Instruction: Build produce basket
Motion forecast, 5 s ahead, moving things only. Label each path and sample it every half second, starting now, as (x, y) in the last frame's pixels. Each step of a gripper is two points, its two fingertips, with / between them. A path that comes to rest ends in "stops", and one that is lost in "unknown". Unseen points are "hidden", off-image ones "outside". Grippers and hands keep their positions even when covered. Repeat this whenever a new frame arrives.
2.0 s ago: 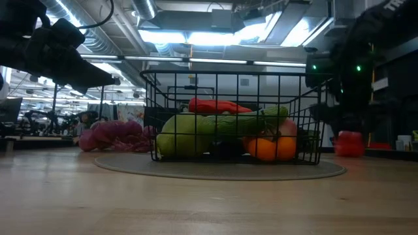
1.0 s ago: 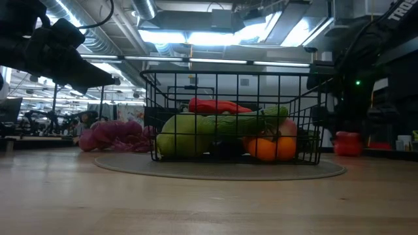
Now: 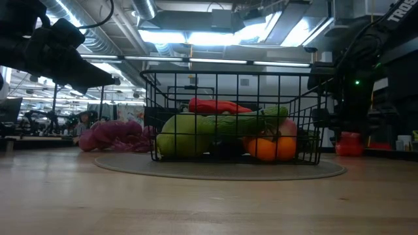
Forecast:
red bell pepper: (349, 144) (339, 137) (296, 99) (249, 56) (253, 55) (266, 63) (266, 62) (265, 61) (262, 70) (254, 95) (253, 95)
robot's right gripper: (334, 154)/(352, 154) (323, 151)/(341, 152) (295, 112)/(311, 113) (247, 58)/(255, 66) (255, 57)/(260, 67) (269, 63)/(273, 74) (270, 61)/(273, 74) (269, 58)/(272, 72) (268, 60)/(270, 73) (267, 66)/(272, 75) (283, 83)/(291, 85)

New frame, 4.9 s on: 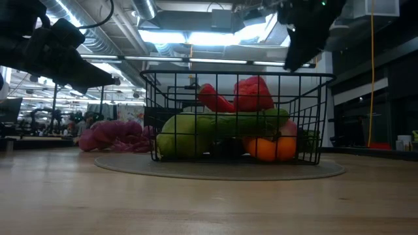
red bell pepper: (253, 95) (253, 95) (244, 104) stops
long red chili pepper: (216, 101) (216, 101) (208, 96) stops
robot's right gripper: (277, 78)/(283, 82) (267, 64)/(271, 80) (257, 101)/(257, 114) (276, 78)/(274, 92) (295, 78)/(306, 78) (316, 88)/(332, 83) (306, 118)/(323, 119) (296, 140)/(315, 144) (291, 146)/(308, 151) (297, 148)/(305, 151) (302, 150)/(302, 150)

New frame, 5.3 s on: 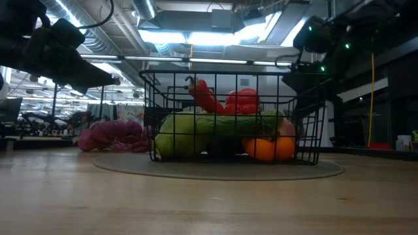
bunch of dark grapes: (291, 133) (270, 98) (247, 52) (234, 20) (236, 19) (243, 26) (252, 35) (263, 47) (273, 61) (281, 81) (289, 101)
robot's right gripper: (289, 133)/(289, 133) (271, 88)/(271, 88) (251, 39)/(251, 39) outside outside (249, 8)/(249, 8) (257, 16)/(257, 16) (269, 33)/(269, 33) (273, 39)/(273, 39) (276, 36)/(276, 36) (279, 40)/(278, 41)

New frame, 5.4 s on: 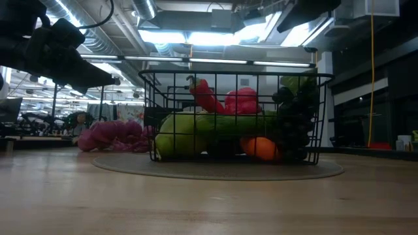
robot's right gripper: (278, 41)/(276, 43) (253, 1)/(253, 2) (233, 4)/(236, 6) (221, 35)/(224, 36) (248, 51)/(250, 53) (232, 36)/(234, 38) (187, 57)/(190, 59) (154, 87)/(157, 89) (152, 99)/(157, 102) (168, 120)/(176, 125) (150, 113)/(156, 120)

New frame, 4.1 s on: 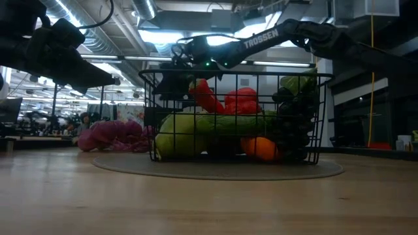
robot's right gripper: (152, 98)/(158, 103) (168, 118)/(175, 124) (145, 113)/(150, 120) (154, 99)/(161, 102) (215, 55)/(217, 63) (280, 36)/(280, 39) (324, 69)/(324, 70) (319, 77)/(319, 77) (325, 81)/(324, 81) (328, 72)/(328, 72) (331, 72)/(331, 72)

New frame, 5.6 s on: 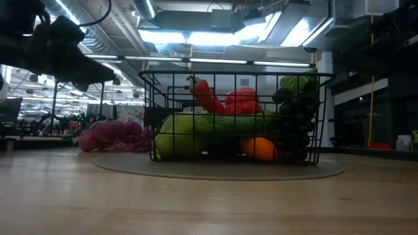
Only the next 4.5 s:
robot's left gripper: (116, 78)/(113, 75) (121, 45)/(119, 40) (121, 53)/(121, 47) (120, 81)/(124, 79) (121, 98)/(126, 100) (121, 107)/(126, 109) (118, 109)/(128, 111) (114, 116)/(128, 117) (110, 138)/(124, 140) (107, 142)/(119, 146)

